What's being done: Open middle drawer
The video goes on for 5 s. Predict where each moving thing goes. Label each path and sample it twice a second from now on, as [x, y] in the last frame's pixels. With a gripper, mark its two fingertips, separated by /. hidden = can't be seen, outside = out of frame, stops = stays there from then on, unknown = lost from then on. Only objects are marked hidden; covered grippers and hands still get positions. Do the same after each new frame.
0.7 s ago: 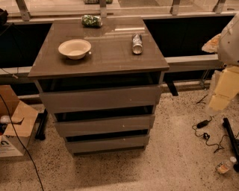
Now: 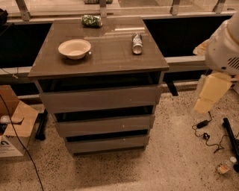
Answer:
robot gripper: [196, 114]/[194, 52] [178, 125]/[179, 65] [170, 130]/[171, 75] [165, 133]/[166, 82] [151, 136]/[155, 89] [140, 141]/[146, 98] [137, 144]/[144, 106] [134, 144]/[142, 108] [128, 143]/[140, 110] [124, 141]/[138, 112] [122, 138]/[137, 112]

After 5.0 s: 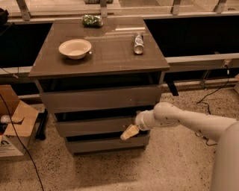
gray drawer: [105, 123] [105, 123] [105, 123] [105, 125] [105, 127] [105, 129] [105, 129] [105, 129] [105, 130] [106, 132] [106, 134]
robot gripper: [122, 138]/[137, 112] [120, 134]/[133, 112] [117, 130]/[129, 112] [121, 126]/[125, 117] [121, 126]/[122, 121] [119, 130]/[122, 120] [118, 136]/[125, 117] [120, 140]/[126, 118] [124, 139]/[127, 125] [127, 140]/[128, 133] [127, 144]/[128, 136]

